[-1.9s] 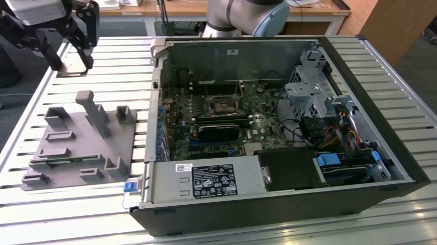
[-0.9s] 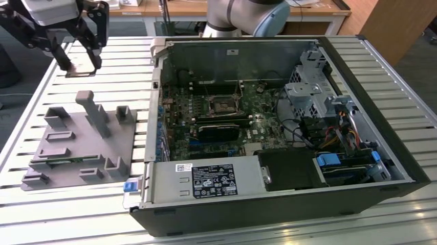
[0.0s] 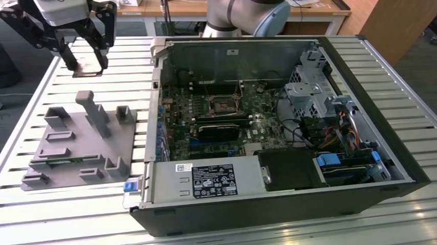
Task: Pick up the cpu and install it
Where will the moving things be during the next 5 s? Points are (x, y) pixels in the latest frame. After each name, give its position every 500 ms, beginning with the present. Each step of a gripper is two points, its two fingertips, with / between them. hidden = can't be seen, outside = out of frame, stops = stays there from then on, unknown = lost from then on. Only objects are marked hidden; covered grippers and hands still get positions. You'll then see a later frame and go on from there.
square silver CPU: (87, 67) (91, 67) (95, 67) (98, 67) (102, 67) (105, 67) (109, 67) (112, 67) (114, 67) (117, 67) (120, 67)
gripper: (106, 85)/(80, 87) (110, 85)/(83, 87) (113, 85)/(86, 87) (116, 85)/(90, 87) (120, 85)/(94, 86) (123, 85)/(96, 86) (126, 84)/(100, 86) (129, 84)/(103, 86) (131, 84)/(106, 86) (134, 84)/(108, 86) (137, 84)/(111, 86)

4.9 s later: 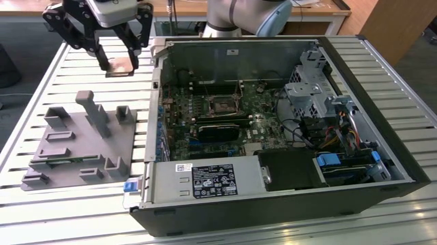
square silver CPU: (119, 67) (124, 67) (127, 67) (129, 67) (132, 67) (134, 67) (136, 67) (138, 67) (140, 67) (143, 66) (146, 66)
gripper: (136, 84)/(111, 86) (140, 84)/(114, 85) (143, 83)/(117, 85) (146, 83)/(120, 85) (148, 83)/(123, 85) (150, 83)/(125, 85) (152, 83)/(127, 85) (154, 83)/(129, 84) (156, 83)/(131, 84) (157, 83)/(132, 84) (160, 82)/(135, 83)

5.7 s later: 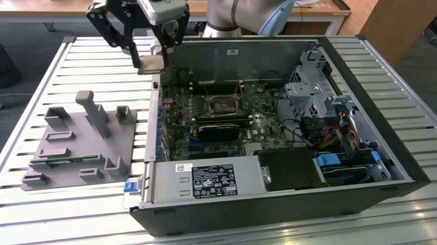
square silver CPU: (151, 65) (154, 64) (157, 64) (160, 63) (164, 62) (167, 61) (171, 61) (177, 59) (184, 58) (192, 57) (199, 56)
gripper: (166, 80)/(141, 82) (169, 79)/(145, 81) (172, 79)/(148, 80) (174, 78)/(150, 80) (177, 77)/(153, 79) (180, 77)/(156, 78) (184, 75)/(160, 77) (189, 73)/(166, 75) (196, 72)/(173, 73) (203, 70)/(180, 71) (209, 68)/(188, 70)

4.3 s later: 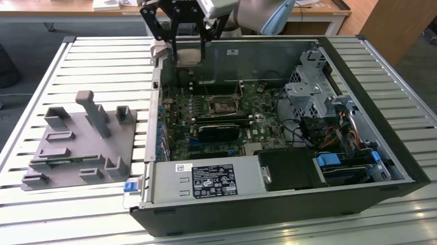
square silver CPU: (189, 57) (196, 56) (204, 55) (212, 55) (219, 54) (225, 54) stops
gripper: (200, 71)/(178, 72) (207, 69)/(185, 70) (214, 67)/(192, 69) (221, 67)/(200, 68) (230, 66)/(209, 67) (234, 66)/(214, 67) stops

